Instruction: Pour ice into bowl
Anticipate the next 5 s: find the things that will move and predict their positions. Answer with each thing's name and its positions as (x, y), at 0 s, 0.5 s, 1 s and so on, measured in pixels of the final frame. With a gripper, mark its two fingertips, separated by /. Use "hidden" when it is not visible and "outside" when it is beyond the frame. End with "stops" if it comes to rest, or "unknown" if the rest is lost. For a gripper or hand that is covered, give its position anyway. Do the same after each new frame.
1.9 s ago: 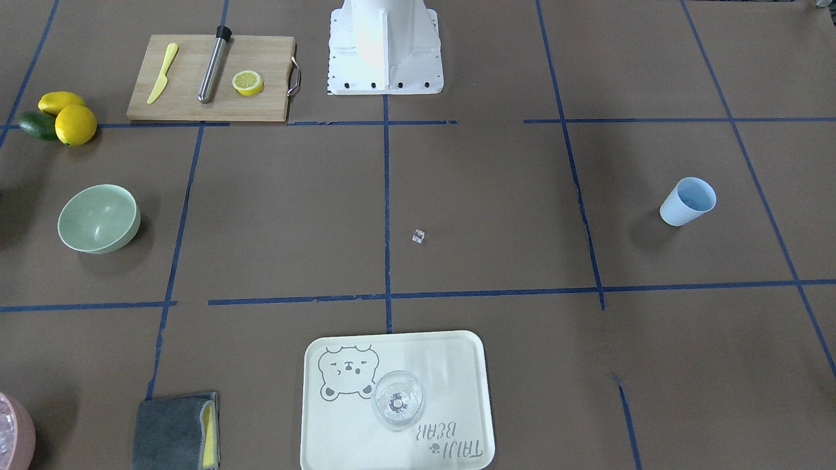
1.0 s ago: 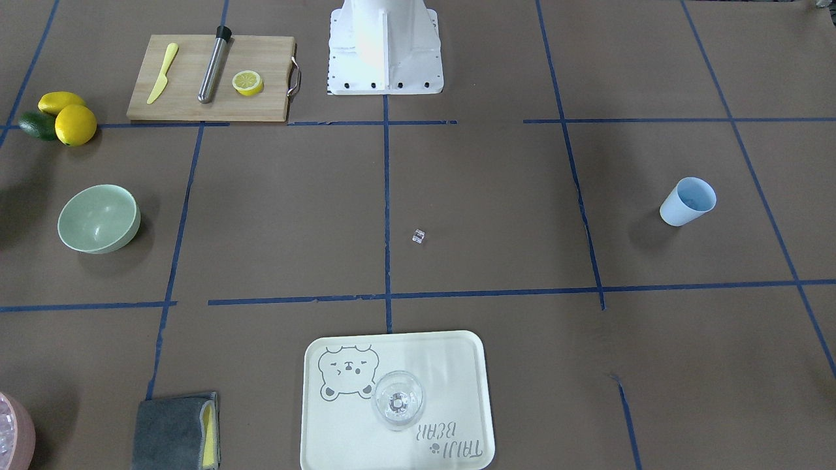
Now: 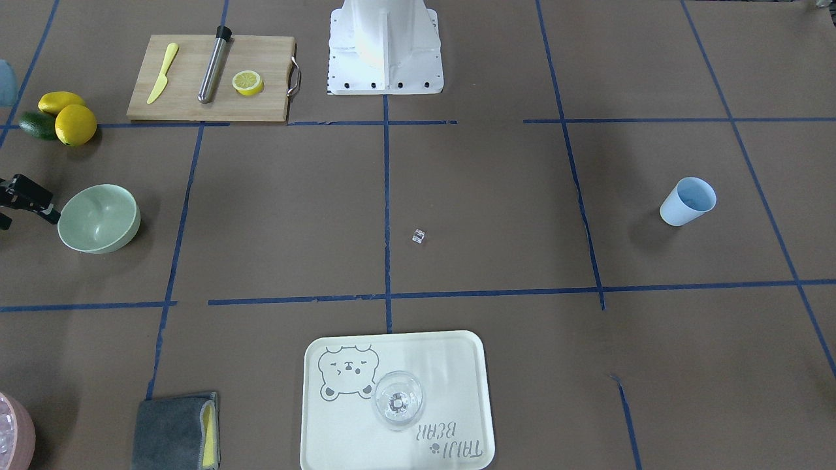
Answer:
green bowl: (99, 218) (99, 218) (100, 215) (101, 208) (102, 184) (189, 174) (291, 166) (393, 158) (452, 177) (501, 203) (504, 211)
robot's left gripper: outside outside outside outside/(819, 204) outside/(787, 157) (788, 143)/(742, 134) (753, 148)/(711, 144) (723, 152)/(683, 151) (712, 156)/(672, 157) (701, 162)/(661, 163) (696, 177)/(656, 179)
robot's right gripper: (58, 220)/(13, 226) (94, 218)/(50, 223) (87, 221)/(71, 222) (80, 215)/(77, 216) (77, 193)/(74, 193) (150, 162)/(148, 162) (262, 144)/(259, 143) (362, 152)/(359, 152) (445, 171)/(442, 171) (471, 201)/(469, 200) (479, 206)/(457, 202)

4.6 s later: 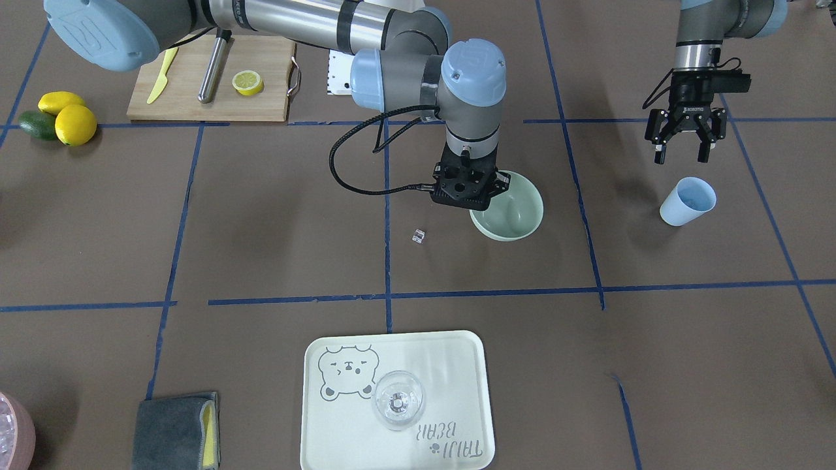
light blue cup: (687, 201) (687, 201) (687, 201) (687, 201) (687, 201) (688, 202) (693, 205) (697, 209) (682, 209) (642, 210) (589, 215)
pile of ice cubes: hidden hidden hidden hidden hidden hidden hidden (696, 215) (681, 215) (643, 216) (591, 222)
robot's left gripper: (701, 163)/(660, 164) (695, 178)/(655, 181) (696, 185)/(656, 189) (691, 197)/(650, 201) (707, 202)/(666, 208) (705, 208)/(663, 213) (706, 214)/(666, 219) (704, 225)/(671, 229) (705, 224)/(666, 225) (659, 236)/(618, 236) (605, 246)/(567, 248)
robot's right gripper: (471, 203)/(468, 202) (481, 206)/(456, 201) (496, 200)/(451, 192) (497, 190)/(451, 184) (497, 185)/(450, 178) (473, 178)/(427, 170) (461, 174)/(415, 167) (459, 176)/(412, 168) (403, 170)/(356, 164) (354, 171)/(307, 167) (344, 178)/(296, 176)

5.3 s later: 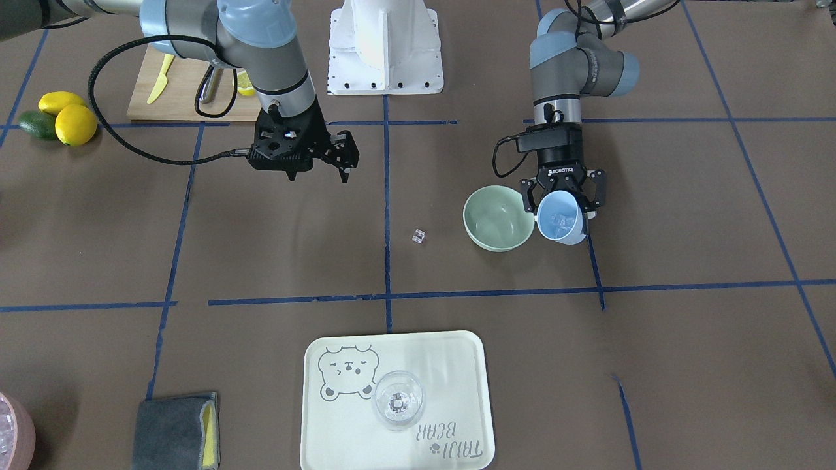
light blue cup: (562, 218) (563, 209) (566, 202) (571, 200) (571, 199) (572, 199) (572, 198) (572, 197) (571, 194) (570, 191) (567, 187)
pile of ice cubes: (564, 225) hidden hidden hidden hidden (495, 219) (494, 223) stops
robot's left gripper: (587, 235)/(550, 237) (583, 221)/(549, 227) (592, 214)/(565, 224) (589, 208)/(574, 220) (587, 207)/(580, 218) (584, 206)/(580, 217) (583, 206)/(579, 216) (583, 204)/(579, 216) (584, 201)/(575, 213) (588, 198)/(571, 212) (587, 198)/(558, 212)

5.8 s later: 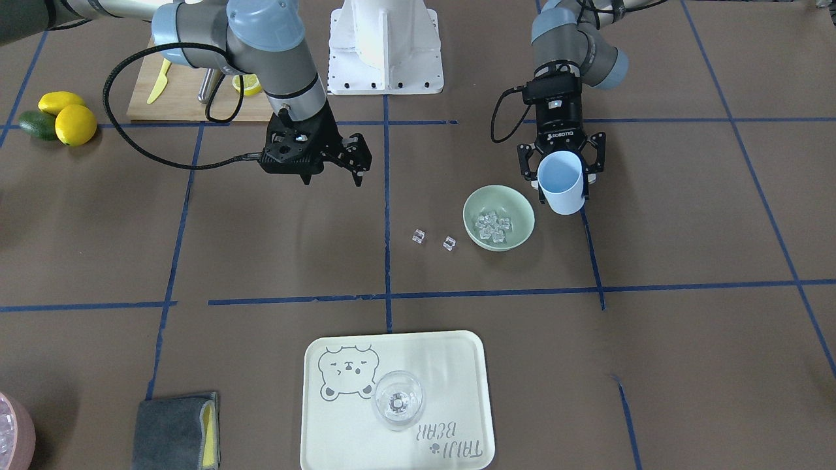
light blue cup: (562, 181) (615, 177) (666, 173) (675, 182) (685, 191) (688, 195) stops
robot's left gripper: (587, 200)/(547, 204) (626, 196)/(588, 196) (681, 191)/(645, 190) (700, 205)/(668, 204) (700, 209)/(669, 207) (696, 215)/(665, 214) (700, 213)/(659, 210) (705, 206)/(664, 202) (713, 199)/(671, 194) (716, 194)/(674, 189) (731, 185)/(687, 180)
robot's right gripper: (357, 183)/(310, 182) (360, 182)/(313, 181) (378, 188)/(331, 186) (420, 199)/(373, 196) (453, 199)/(407, 196) (459, 195)/(413, 192) (469, 200)/(424, 197) (470, 206)/(425, 202) (478, 217)/(433, 212) (474, 219)/(440, 215) (465, 214)/(463, 214)

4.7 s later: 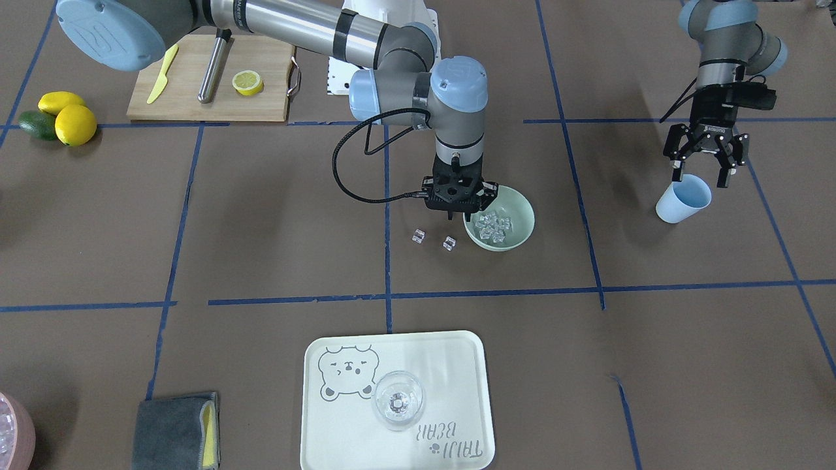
green bowl: (499, 218) (498, 207) (497, 196) (468, 190) (344, 197) (221, 204) (113, 198) (75, 202) (75, 214) (70, 221) (68, 222)
pile of ice cubes: (492, 226) (492, 216) (491, 206) (463, 200) (349, 206) (234, 211) (132, 205) (96, 208) (96, 220) (91, 223) (89, 223)
robot's left gripper: (720, 188)/(678, 183) (737, 185)/(693, 179) (762, 187)/(713, 180) (808, 210)/(749, 203) outside/(783, 221) outside/(796, 228) outside/(816, 229) outside/(814, 229) outside/(814, 231) outside/(814, 232) outside/(828, 223)
robot's right gripper: (468, 218)/(449, 216) (469, 212)/(467, 211) (480, 201)/(477, 201) (440, 189)/(438, 188) (306, 207)/(303, 207) (189, 212)/(186, 212) (71, 200)/(69, 200) (39, 201)/(37, 201) (43, 216)/(40, 216) (61, 220)/(29, 219) (27, 215)/outside

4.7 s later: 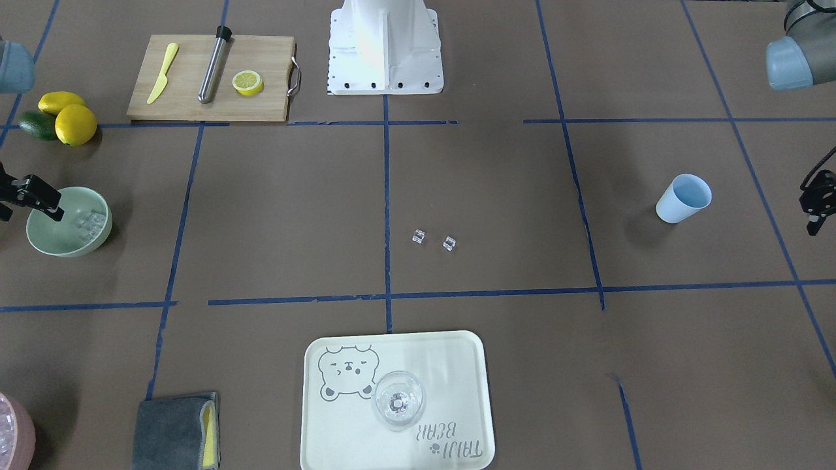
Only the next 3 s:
robot's left gripper: outside/(814, 231) outside outside outside stops
robot's right gripper: (59, 218)/(16, 218) outside outside outside outside stops

